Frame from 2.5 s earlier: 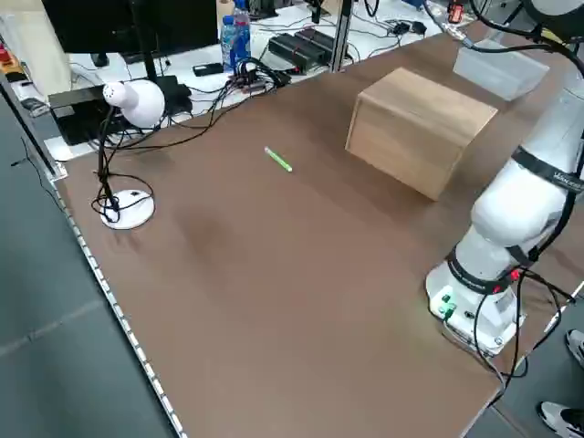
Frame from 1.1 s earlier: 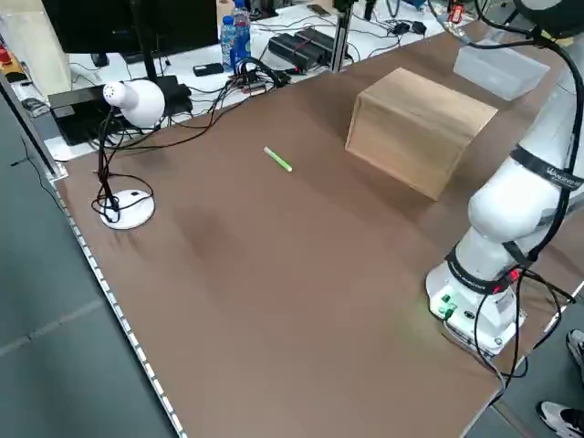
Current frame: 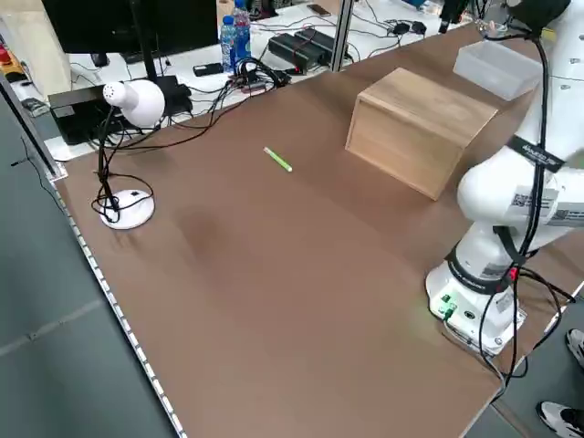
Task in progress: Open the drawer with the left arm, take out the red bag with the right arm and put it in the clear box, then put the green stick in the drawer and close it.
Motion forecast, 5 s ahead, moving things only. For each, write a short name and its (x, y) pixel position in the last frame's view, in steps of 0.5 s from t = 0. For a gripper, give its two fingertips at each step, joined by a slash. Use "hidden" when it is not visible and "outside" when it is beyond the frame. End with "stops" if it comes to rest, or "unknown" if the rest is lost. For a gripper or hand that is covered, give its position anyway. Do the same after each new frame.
left gripper: (442, 33)/(454, 23) (442, 57)/(454, 45) (442, 80)/(453, 67) (442, 85)/(453, 72) (443, 88)/(451, 79) (444, 91)/(449, 86) (447, 89)/(452, 86) (450, 88)/(454, 85) (453, 85)/(457, 82) (457, 83)/(460, 80) (458, 81)/(461, 79)

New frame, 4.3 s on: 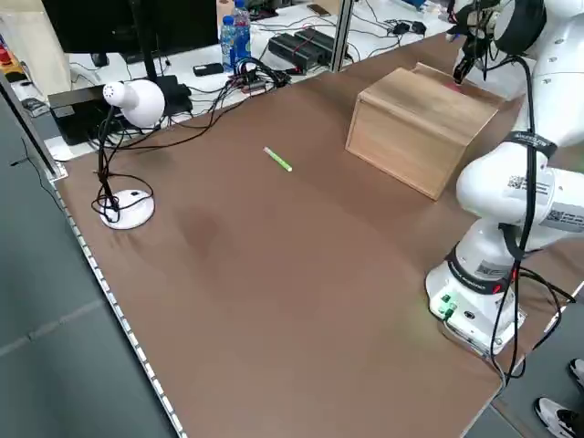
left gripper: (456, 83)/(460, 80) (457, 82)/(461, 79) (457, 74)/(461, 71) (455, 57)/(460, 53) (454, 40)/(458, 36) outside outside outside (277, 106)/(303, 96) (270, 131)/(294, 121) (268, 145)/(291, 134)

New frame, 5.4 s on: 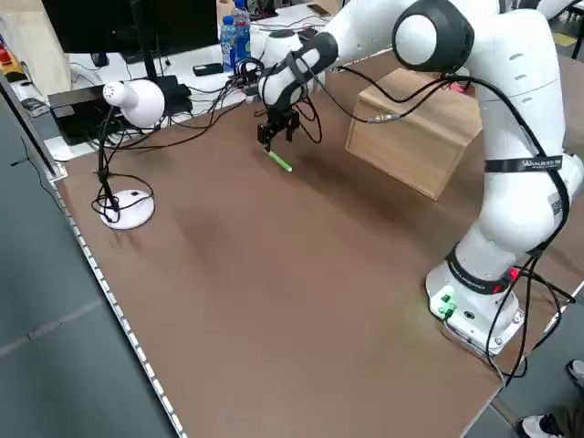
green stick: (278, 159) (278, 159) (278, 154) (281, 143) (296, 109) (327, 82) (358, 56) (377, 44) (393, 36) (430, 39) hidden
small red bag: (453, 89) (453, 89) (453, 89) (453, 89) (453, 89) (453, 89) (453, 89) (455, 74) (458, 56) (472, 30) (482, 27)
left gripper: (267, 151)/(289, 141) (274, 166)/(290, 156) (275, 158)/(285, 152) (278, 145)/(284, 141) (294, 111)/(300, 107) (324, 85)/(331, 80) (355, 58)/(362, 54) (375, 47)/(381, 42) (391, 39)/(398, 35) (429, 42)/(435, 37) (443, 52)/(449, 46)
right gripper: (441, 81)/(467, 93) (441, 81)/(467, 93) (441, 81)/(467, 93) (441, 82)/(467, 93) (443, 83)/(468, 94) (445, 85)/(469, 95) (447, 87)/(469, 96) (452, 72)/(467, 78) (457, 52)/(465, 57) (470, 26)/(478, 30) (479, 24)/(487, 28)

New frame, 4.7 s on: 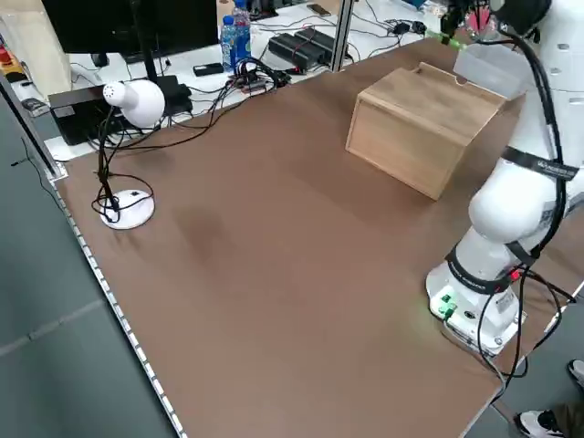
small red bag: (478, 19) (484, 33) (491, 46) (495, 57) (494, 60) stops
left gripper: (444, 44)/(450, 38) (443, 57)/(449, 51) (441, 70)/(449, 63) (434, 74)/(443, 67) (404, 44)/(417, 36) (376, 19)/(395, 12) (360, 17)/(384, 11) (343, 14)/(373, 10) (336, 18)/(367, 13) (330, 22)/(362, 15) (327, 23)/(358, 16)
right gripper: (475, 16)/(484, 20) (481, 29)/(489, 33) (486, 42)/(495, 47) (490, 53)/(501, 57) (487, 51)/(504, 56) (481, 49)/(504, 54) (468, 45)/(492, 50) (455, 41)/(480, 46) (455, 62)/(467, 65) (455, 76)/(460, 78) (456, 79)/(461, 81)

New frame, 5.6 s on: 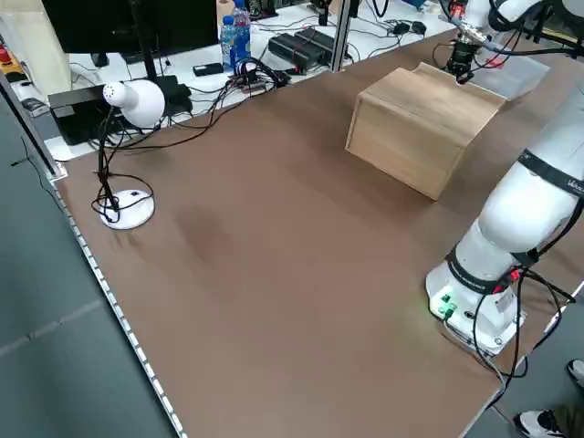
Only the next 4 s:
right gripper: (458, 82)/(463, 84) (454, 86)/(458, 88) (449, 90)/(454, 92) (446, 88)/(451, 90) (444, 85)/(450, 87) outside outside outside outside

